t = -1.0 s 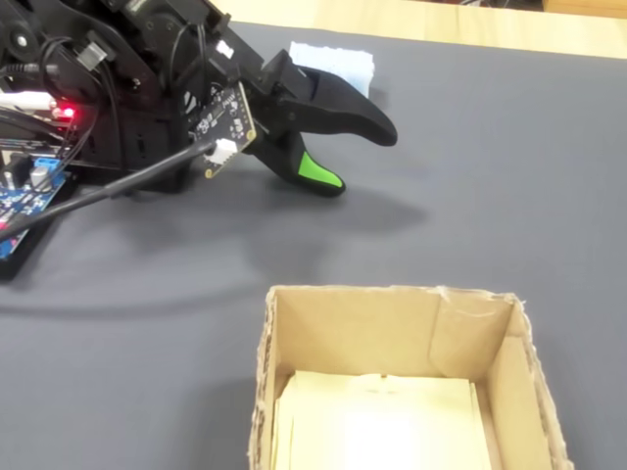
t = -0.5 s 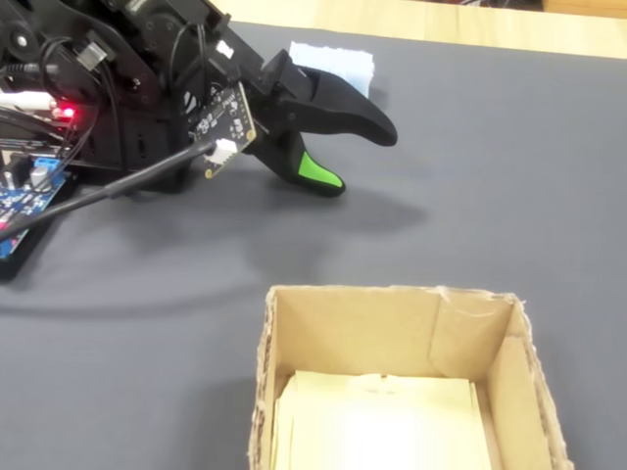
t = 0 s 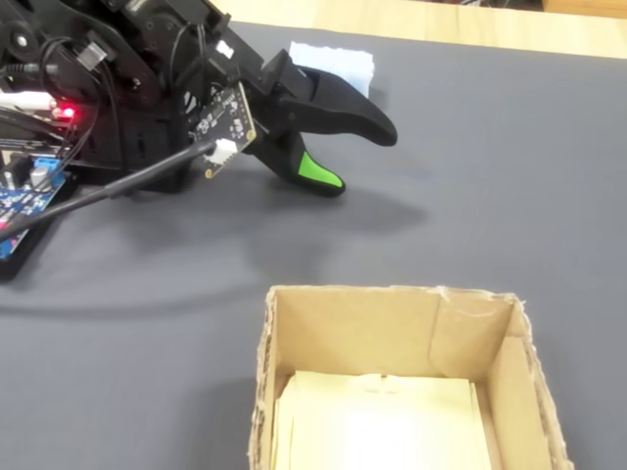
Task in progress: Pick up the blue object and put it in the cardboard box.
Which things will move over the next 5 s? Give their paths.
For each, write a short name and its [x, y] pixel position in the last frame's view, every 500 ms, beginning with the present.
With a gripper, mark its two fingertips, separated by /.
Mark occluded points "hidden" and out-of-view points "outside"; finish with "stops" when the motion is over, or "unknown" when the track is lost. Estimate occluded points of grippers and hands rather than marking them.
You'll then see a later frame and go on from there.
black robot gripper: [394, 141]/[343, 190] [394, 141]/[343, 190] [394, 141]/[343, 190] [394, 141]/[343, 190] [395, 132]/[344, 185] [391, 115]/[336, 167] [366, 77]/[326, 137] [347, 54]/[317, 113] [332, 39]/[308, 93] [319, 32]/[300, 82] [322, 58]/[301, 106]

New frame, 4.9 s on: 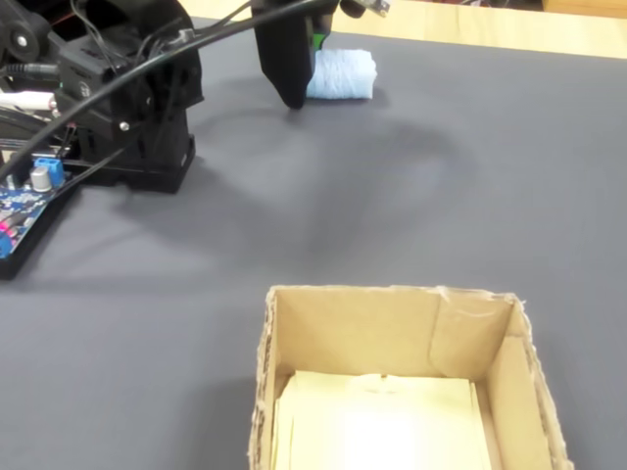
light blue yarn roll: [335, 74] [364, 74] [399, 78] [439, 95] [447, 158] [421, 262] [400, 362] [432, 386] [464, 411] [487, 429] [487, 429]
black robot gripper: [317, 58]/[297, 107] [350, 57]/[325, 98] [396, 56]/[362, 99] [457, 65]/[409, 113] [486, 129]/[431, 160] [479, 238]/[423, 242] [473, 334]/[417, 314] [472, 227]/[420, 242] [470, 120]/[424, 171] [453, 55]/[410, 130] [396, 127]/[345, 183]

